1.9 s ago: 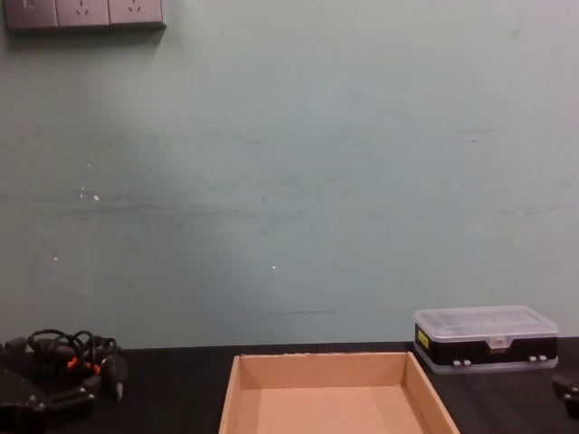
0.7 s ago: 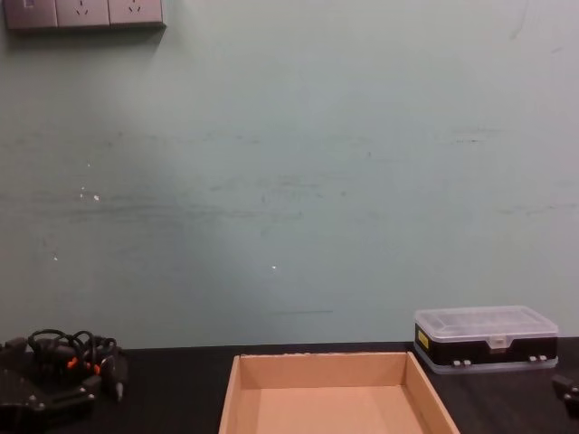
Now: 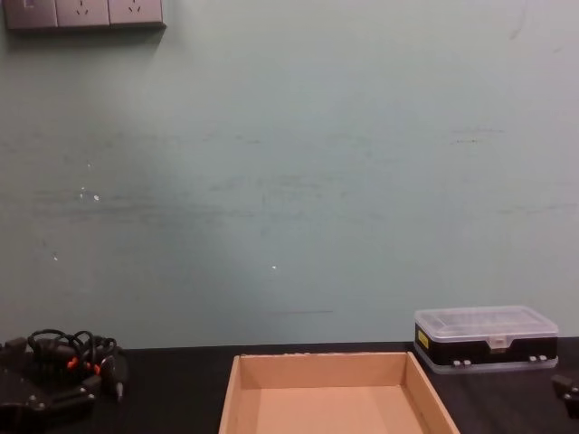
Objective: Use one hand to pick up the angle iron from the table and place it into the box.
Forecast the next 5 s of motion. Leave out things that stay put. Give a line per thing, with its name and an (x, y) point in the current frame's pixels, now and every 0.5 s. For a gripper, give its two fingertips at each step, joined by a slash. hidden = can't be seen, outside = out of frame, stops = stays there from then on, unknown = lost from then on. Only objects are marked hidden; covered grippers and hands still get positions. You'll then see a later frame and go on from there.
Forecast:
robot's right gripper: (561, 387)/outside (544, 368)/outside (556, 431)/(553, 347) outside outside outside outside outside outside outside (400, 349)/(400, 342)

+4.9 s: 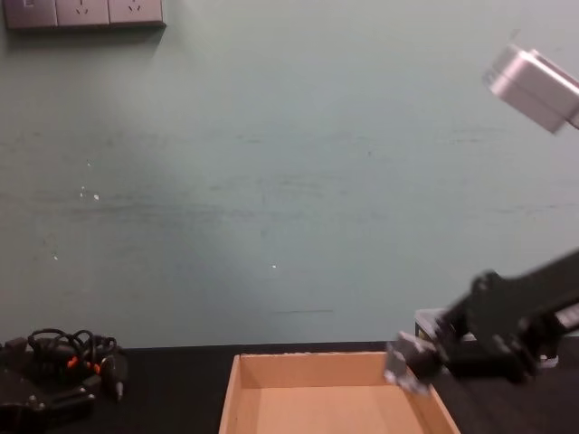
small silver angle bracket: (409, 363) (395, 386) (380, 408) (373, 425) (375, 431) stops
robot's right gripper: (417, 370)/(416, 363) (375, 351)/(377, 345) (372, 412)/(375, 407) (369, 431)/(376, 417) (361, 398)/(384, 362) (386, 346)/(425, 306) (420, 407)/(460, 362) outside outside outside outside

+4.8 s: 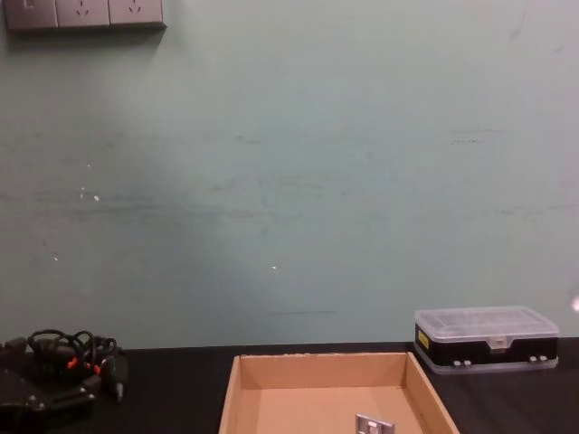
silver angle bracket: hidden hidden hidden hidden (432, 401) (422, 381) (406, 350) (398, 363) (386, 370) (381, 374) (381, 388)
robot's right gripper: outside outside outside outside outside (380, 358)/(403, 334) (381, 345)/(403, 326) (372, 358)/(394, 340) (359, 364)/(381, 349) (355, 366)/(377, 352) (350, 381)/(382, 360)

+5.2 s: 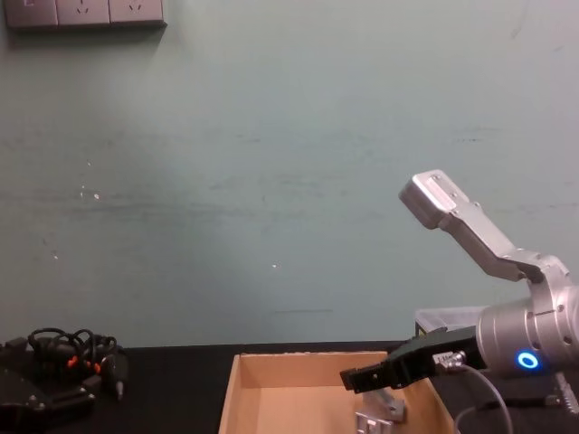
silver angle bracket: hidden hidden hidden hidden hidden hidden hidden hidden hidden (325, 396) (307, 388)
robot's right gripper: (347, 381)/(387, 355) (352, 343)/(402, 315) (362, 377)/(401, 331) outside/(394, 422) outside outside outside outside outside (343, 424)/(347, 416) (317, 362)/(323, 356)

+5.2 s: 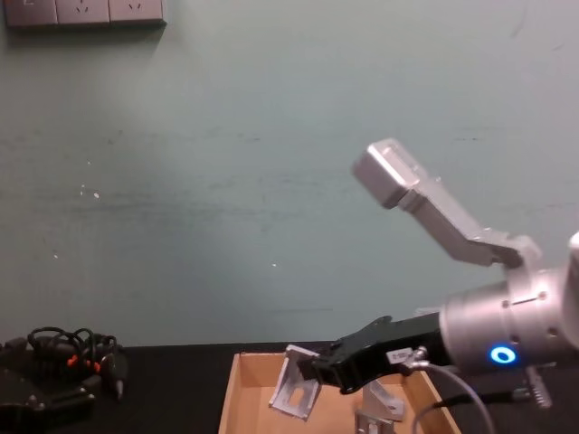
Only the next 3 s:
silver angle bracket: (296, 382) (296, 398) (296, 413) (296, 429) stops
robot's right gripper: (304, 369)/(310, 364) (291, 407)/(297, 402) (290, 417)/(302, 406) (304, 367)/(340, 341) (426, 336)/(486, 300) (511, 355)/outside (506, 353)/(574, 321)

